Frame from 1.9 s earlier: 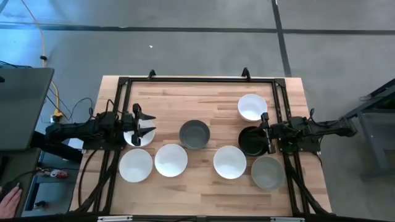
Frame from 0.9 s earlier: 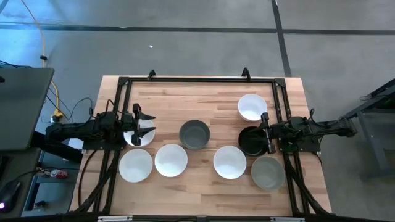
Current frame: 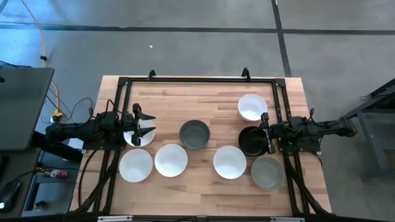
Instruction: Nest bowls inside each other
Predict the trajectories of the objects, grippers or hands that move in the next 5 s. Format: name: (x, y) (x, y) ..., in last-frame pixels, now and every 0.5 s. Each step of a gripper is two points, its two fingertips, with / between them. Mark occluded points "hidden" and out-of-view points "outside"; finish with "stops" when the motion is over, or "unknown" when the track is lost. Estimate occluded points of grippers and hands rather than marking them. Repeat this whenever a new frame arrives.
robot's right gripper: (249, 138)/(248, 132) (249, 138)/(248, 132) (250, 137)/(248, 132) (250, 137)/(248, 132) (249, 138)/(248, 133) (249, 138)/(248, 132) (250, 135)/(248, 131) (259, 109)/(260, 105) (268, 93)/(271, 89) (278, 94)/(284, 91) (270, 94)/(275, 92)

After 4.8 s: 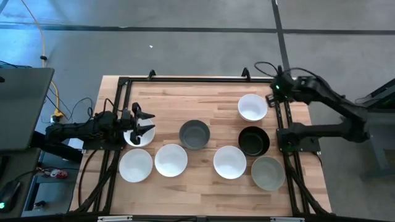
white bowl: (252, 108) (252, 108) (252, 108) (252, 108) (252, 108) (252, 108) (249, 106) (245, 104) (234, 101) (220, 106) (208, 115)
robot's right gripper: (276, 95)/(282, 92) (269, 93)/(274, 92) (260, 97)/(264, 94) (257, 96)/(261, 93) (259, 100)/(263, 97) (259, 101)/(262, 99) (259, 101)/(259, 101) (257, 97)/(257, 97) (243, 94)/(243, 94) (233, 101)/(233, 101) (220, 110)/(220, 110)

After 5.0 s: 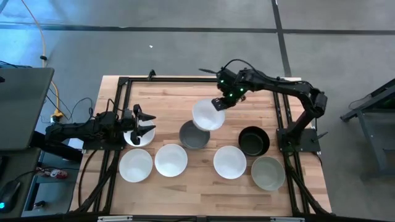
white bowl: (208, 115) (197, 126) (196, 129) (195, 132) stops
robot's left gripper: (156, 118)/(156, 126) (156, 118)/(156, 126) (156, 119)/(156, 127) (156, 119)/(156, 128) (156, 119)/(156, 128) (156, 119)/(156, 128) (156, 119)/(156, 128) (156, 119)/(156, 128) (158, 119)/(160, 126) (155, 107)/(159, 114) (149, 107)/(150, 116)
robot's right gripper: (220, 110)/(220, 110) (208, 117)/(208, 117) (202, 119)/(202, 119) (204, 121)/(204, 121) (201, 121)/(201, 121) (204, 123)/(204, 123) (203, 124)/(205, 122) (202, 122)/(205, 119) (205, 114)/(207, 110) (216, 102)/(216, 97) (229, 110)/(227, 104)

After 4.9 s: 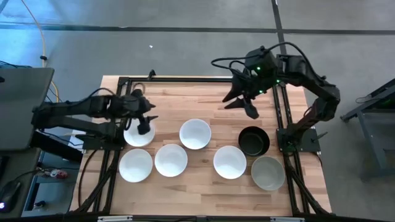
white bowl: (139, 132) (139, 132) (139, 132) (139, 132) (139, 132) (139, 132) (140, 131) (143, 129) (146, 128) (154, 124) (167, 119)
robot's left gripper: (155, 107)/(157, 116) (138, 99)/(139, 108) (137, 105)/(138, 114) (136, 104)/(137, 112) (142, 109)/(142, 116) (141, 117)/(141, 124) (141, 115)/(142, 120) (143, 115)/(143, 117) (145, 117)/(145, 117) (149, 107)/(149, 107) (161, 105)/(161, 105)
robot's right gripper: (226, 108)/(224, 103) (246, 114)/(242, 108) (272, 106)/(270, 98) (276, 106)/(275, 100) (275, 111)/(274, 105) (274, 112)/(272, 106) (274, 111)/(273, 105) (274, 111)/(273, 105) (273, 112)/(272, 106) stops

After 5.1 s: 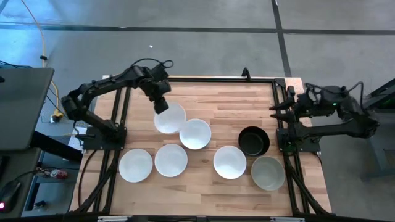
white bowl: (170, 118) (184, 126) (194, 131) (197, 131) stops
robot's left gripper: (165, 106)/(165, 106) (189, 109)/(189, 109) (192, 117)/(192, 117) (195, 116)/(195, 116) (195, 117)/(195, 117) (195, 119)/(195, 119) (197, 113)/(197, 117) (184, 104)/(184, 111) (167, 93)/(167, 101) (157, 92)/(157, 102) (158, 94)/(158, 103)
robot's right gripper: (268, 116)/(267, 110) (263, 119)/(262, 113) (265, 122)/(264, 116) (265, 122)/(264, 116) (265, 122)/(264, 116) (265, 122)/(264, 116) (265, 123)/(264, 118) (263, 121)/(265, 118) (263, 128)/(266, 125) (262, 131)/(264, 127) (261, 127)/(263, 124)

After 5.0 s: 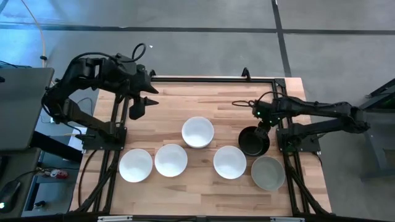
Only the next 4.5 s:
black bowl: (254, 141) (254, 141) (254, 141) (251, 139) (245, 133) (238, 124) (221, 126) (203, 128) (199, 130) (200, 132)
robot's left gripper: (158, 94)/(158, 103) (158, 94)/(158, 103) (158, 94)/(158, 103) (158, 94)/(158, 103) (157, 94)/(157, 103) (154, 94)/(154, 104) (146, 92)/(146, 102) (137, 97)/(137, 107) (124, 92)/(125, 102) (124, 91)/(125, 101)
robot's right gripper: (261, 127)/(263, 124) (257, 129)/(259, 125) (258, 127)/(258, 127) (258, 127)/(258, 127) (253, 120)/(253, 120) (251, 111)/(251, 111) (236, 110)/(236, 110) (214, 115)/(214, 115) (209, 117)/(209, 117) (210, 121)/(210, 121)

